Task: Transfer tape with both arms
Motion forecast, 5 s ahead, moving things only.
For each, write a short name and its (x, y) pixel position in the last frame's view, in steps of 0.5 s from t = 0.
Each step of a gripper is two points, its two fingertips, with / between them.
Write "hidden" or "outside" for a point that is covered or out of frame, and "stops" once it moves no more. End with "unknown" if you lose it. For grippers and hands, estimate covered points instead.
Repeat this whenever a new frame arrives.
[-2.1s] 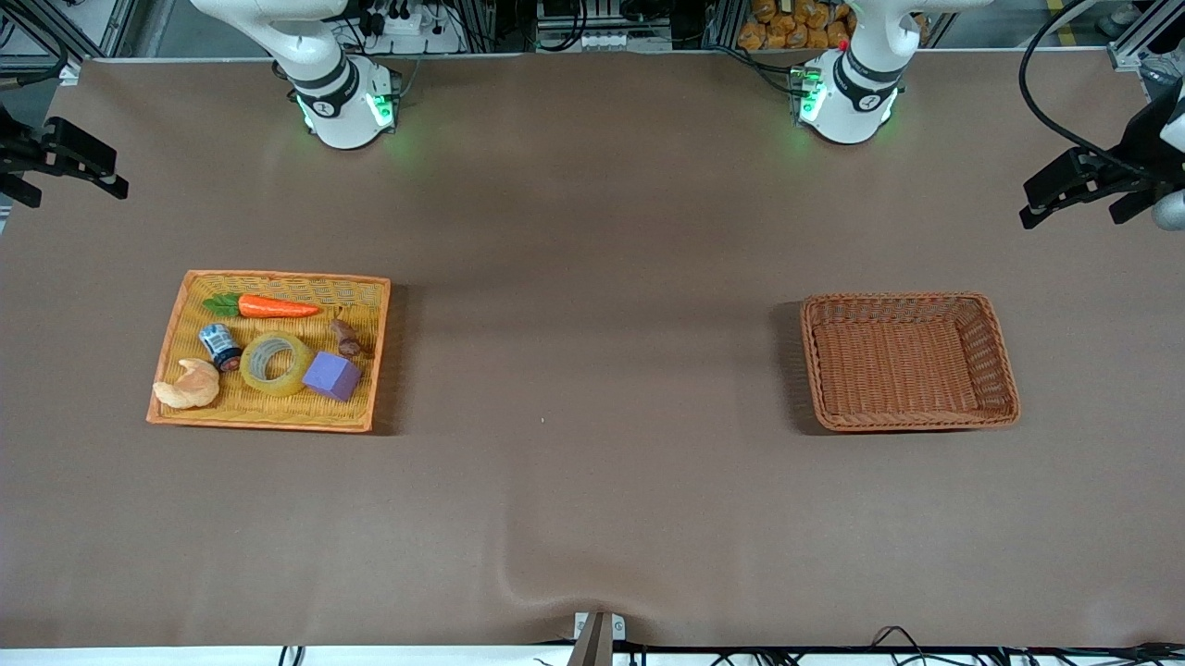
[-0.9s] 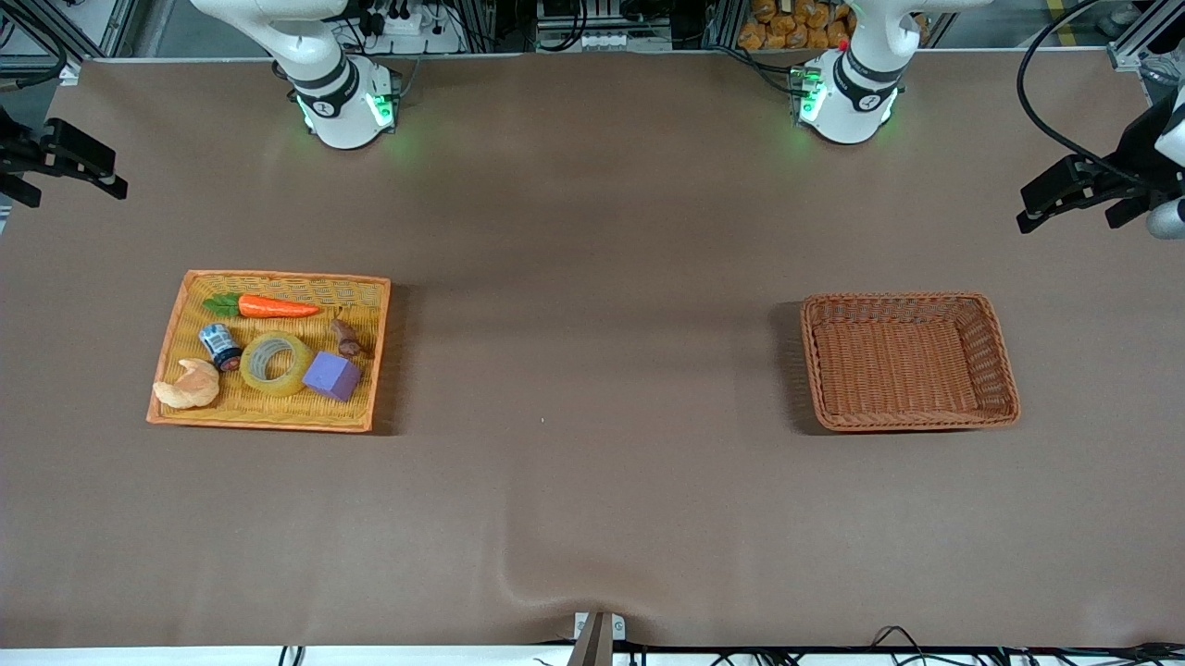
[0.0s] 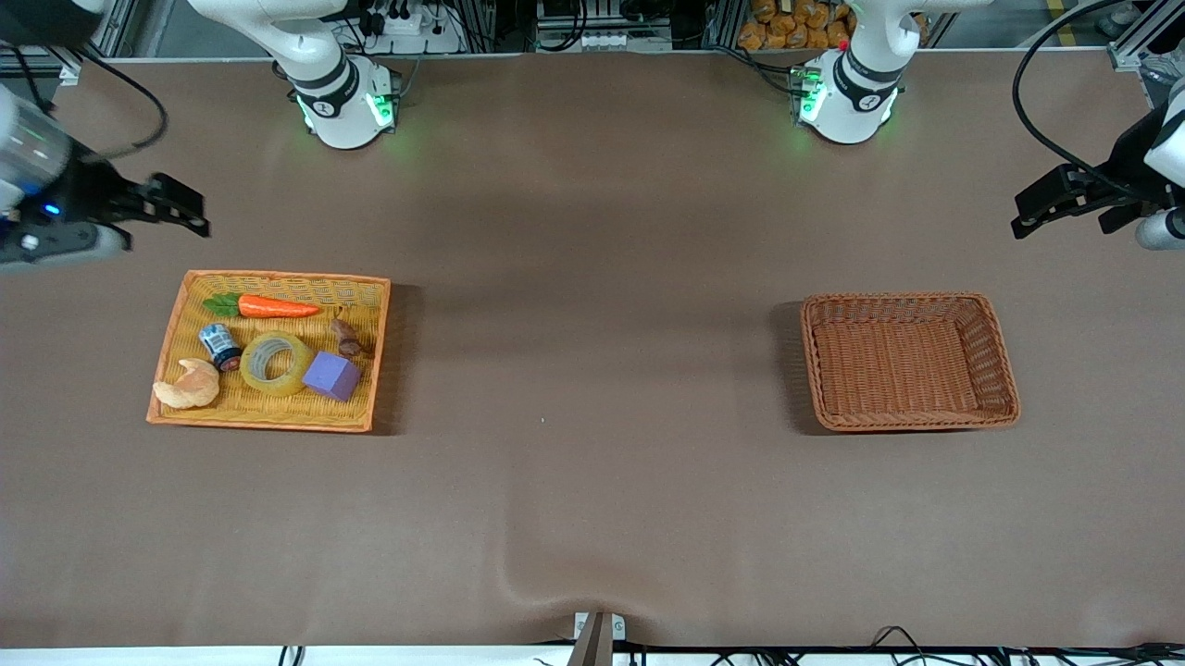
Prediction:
yellow tape roll: (276, 363) (276, 363) (276, 363) (276, 363) (276, 363) (276, 363) (279, 361) (287, 358) (443, 339) (598, 320) (600, 342)
robot's left gripper: (1019, 232)/(1099, 226) (1019, 233)/(1099, 227) (1017, 235)/(1096, 230) (1035, 238)/(1113, 229) (1029, 235)/(1106, 227) (1028, 235)/(1106, 227) (1022, 235)/(1100, 228) (1020, 237)/(1098, 230) (1016, 241)/(1093, 234) (1014, 242)/(1093, 235) (984, 243)/(1068, 239)
robot's right gripper: (131, 238)/(203, 226) (196, 308)/(257, 283) (234, 361)/(283, 331) (245, 378)/(285, 346) (258, 371)/(298, 340) (280, 361)/(314, 339) (284, 347)/(295, 340) (277, 334)/(288, 326) (477, 310)/(490, 303) (625, 306)/(637, 303) (617, 332)/(631, 329)

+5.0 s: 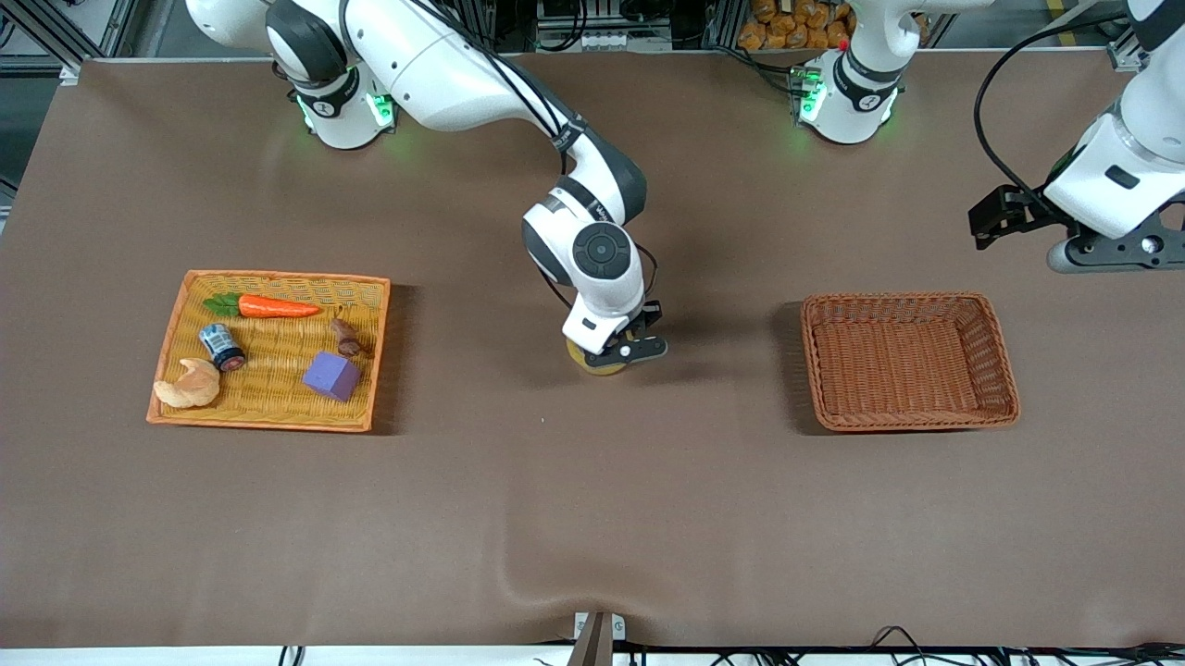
yellow tape roll: (600, 342) (600, 342) (600, 342) (600, 342) (600, 342) (600, 342) (597, 345) (607, 361) (675, 383) (807, 389) (905, 382)
robot's left gripper: (983, 243)/(1067, 239) (918, 274)/(992, 278) (788, 321)/(851, 334) (633, 350)/(685, 362) (591, 350)/(640, 361) (589, 343)/(636, 356) (598, 348)/(629, 357) (610, 362)/(622, 365) (694, 386)/(707, 387) (850, 396)/(864, 398) (937, 387)/(950, 389)
robot's right gripper: (616, 331)/(631, 329) (574, 340)/(626, 332) (478, 319)/(540, 312) (291, 285)/(355, 278) (137, 238)/(212, 241) (76, 209)/(154, 210) (42, 210)/(120, 211) stops

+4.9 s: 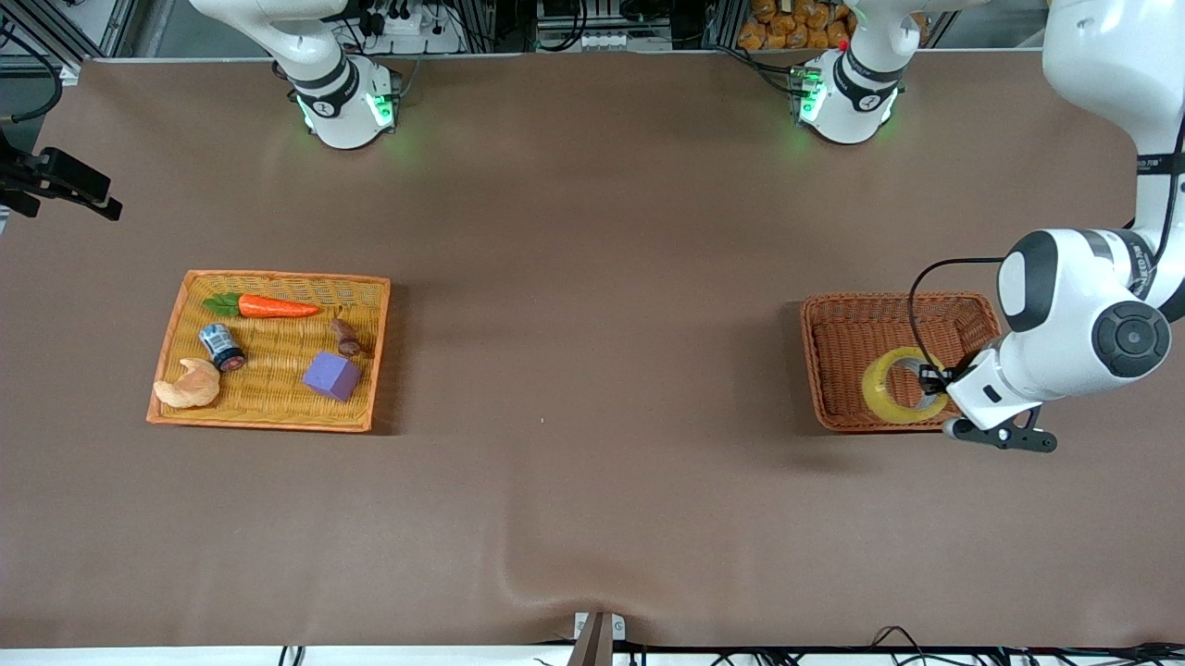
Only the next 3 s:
robot's left gripper: (931, 389)/(944, 391) (940, 369)/(956, 372) (968, 382)/(1026, 391) (1008, 370)/(1081, 383) (1052, 321)/(1138, 333) (1049, 246)/(1134, 253) (1048, 237)/(1131, 242)

